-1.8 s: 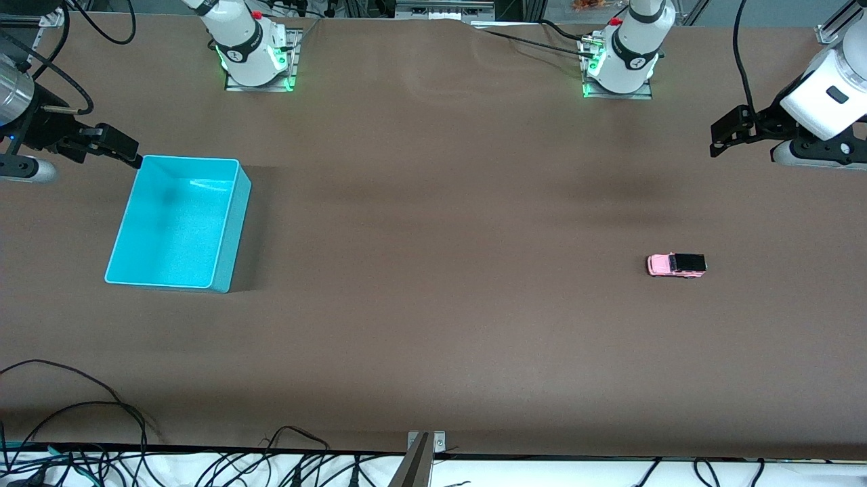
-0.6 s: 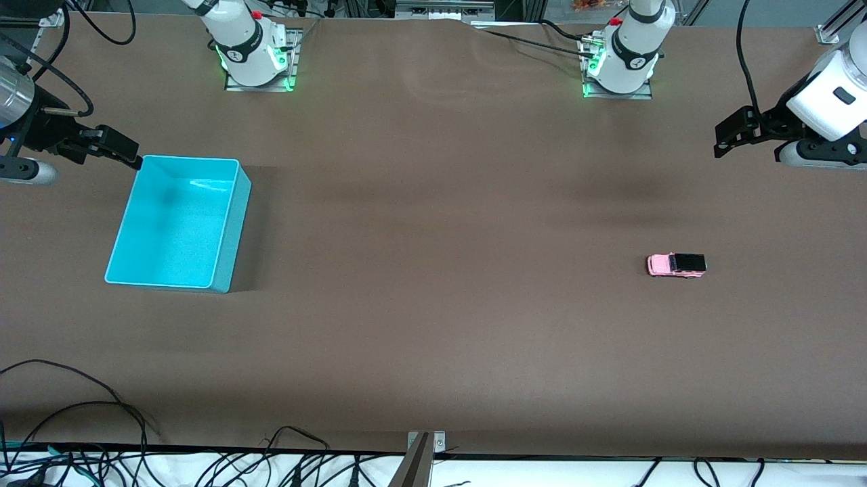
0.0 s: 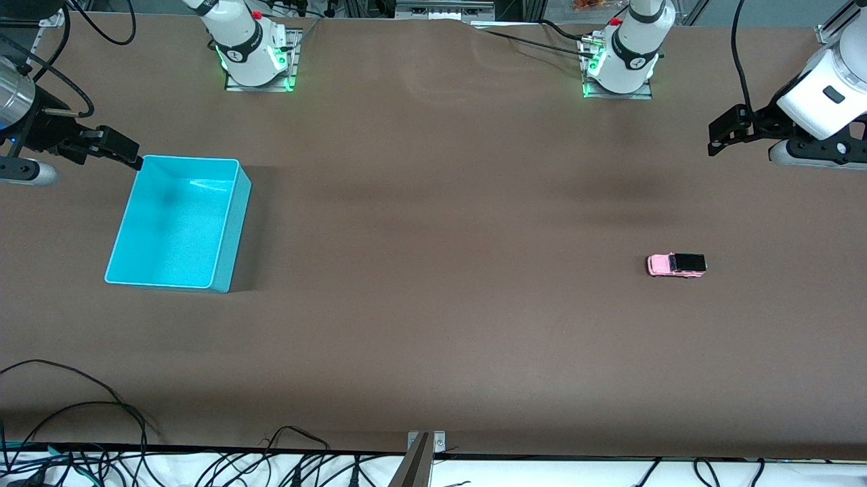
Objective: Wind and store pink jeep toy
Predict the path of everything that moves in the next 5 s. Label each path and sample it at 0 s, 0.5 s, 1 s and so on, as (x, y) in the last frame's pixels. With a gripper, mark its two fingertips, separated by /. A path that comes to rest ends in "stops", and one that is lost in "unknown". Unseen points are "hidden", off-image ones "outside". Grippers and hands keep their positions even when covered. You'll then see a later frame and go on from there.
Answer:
robot's left gripper: (712, 150)/(767, 154) (712, 150)/(767, 154) (713, 149)/(767, 153) (703, 150)/(755, 155) (719, 138)/(774, 151) (743, 151)/(797, 177) (729, 179)/(766, 215) (707, 204)/(729, 242) (691, 224)/(702, 261) (693, 237)/(698, 272) (686, 248)/(691, 281)

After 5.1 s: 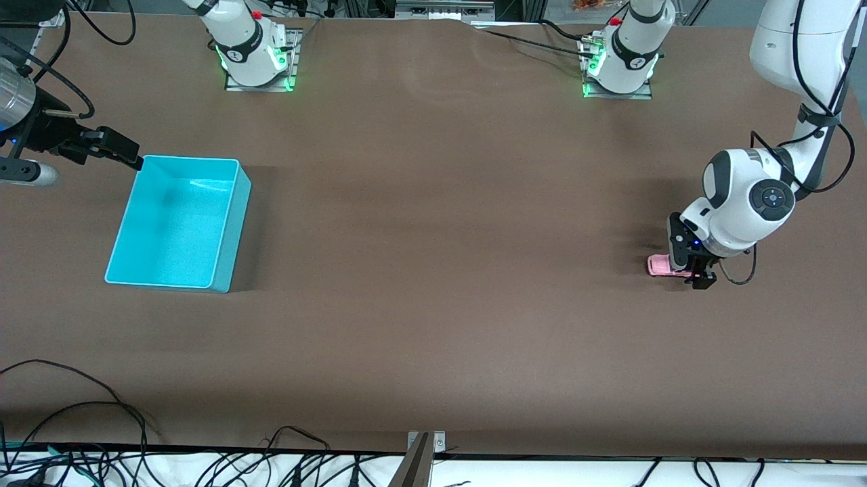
pink toy jeep: (676, 265) (677, 265) (680, 265) (694, 264) (725, 259) (755, 252) (772, 250) (774, 248) (757, 245) (687, 242) (603, 239)
robot's left gripper: (685, 248)/(689, 281) (683, 257)/(685, 275) (684, 257)/(687, 275) (702, 256)/(705, 274) (730, 253)/(733, 271) (765, 243)/(769, 260) (778, 242)/(782, 259) (786, 241)/(789, 259) (784, 227)/(789, 261) (791, 224)/(805, 261) (771, 218)/(796, 257)

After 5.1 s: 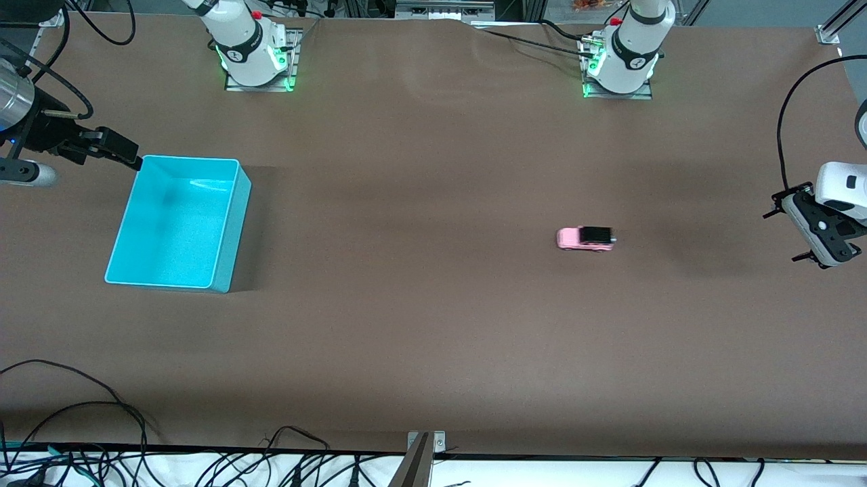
pink toy jeep: (587, 238) (449, 231) (328, 225) (268, 221) stops
robot's left gripper: (769, 217)/(795, 256) (760, 218)/(794, 253) (748, 213)/(788, 244) (744, 211)/(784, 242) (724, 210)/(772, 228) (693, 186)/(743, 197) (697, 189)/(747, 193) (741, 169)/(799, 172) (735, 169)/(794, 173) (731, 173)/(788, 178) (722, 172)/(779, 178)
robot's right gripper: (86, 160)/(137, 165) (86, 160)/(137, 165) (86, 160)/(137, 165) (86, 159)/(137, 165) (117, 171)/(164, 173) (158, 208)/(198, 187) (187, 244)/(213, 210) (218, 239)/(238, 206) (243, 241)/(256, 208) (258, 242)/(270, 210) (261, 238)/(271, 206)

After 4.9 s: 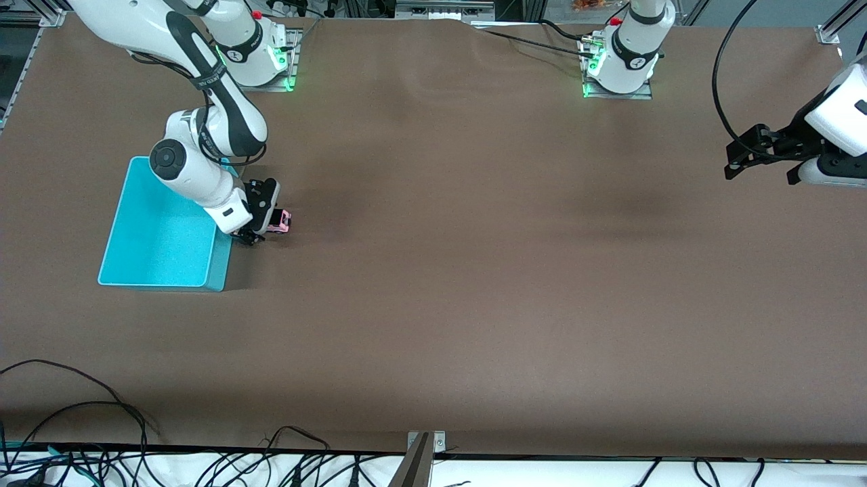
pink toy jeep: (267, 221) (265, 225) (263, 230) (240, 226) (172, 202) (188, 188) (192, 185) stops
robot's left gripper: (729, 173)/(786, 178) (714, 172)/(770, 178) (713, 175)/(768, 181) (717, 176)/(772, 181) (716, 176)/(772, 181) (719, 161)/(773, 168) (710, 153)/(762, 161) (696, 151)/(752, 159) stops
robot's right gripper: (260, 238)/(271, 206) (269, 232)/(275, 212) (273, 240)/(279, 221) (237, 237)/(244, 215) (172, 213)/(176, 191) (191, 198)/(194, 178) (194, 195)/(195, 177) (197, 202)/(200, 171) (176, 229)/(179, 192) (137, 228)/(159, 191) (87, 204)/(128, 183)

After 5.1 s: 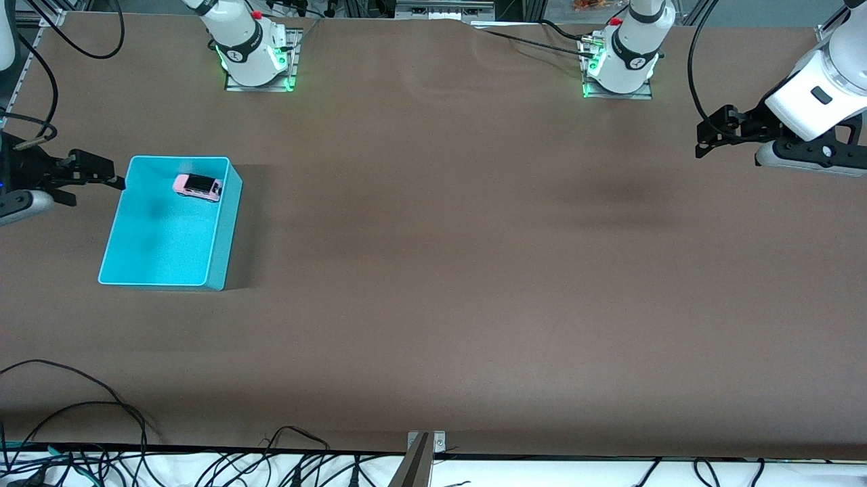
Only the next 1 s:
robot's right gripper: (77, 200)/(122, 185) (47, 180)/(99, 184) (51, 164)/(105, 168)

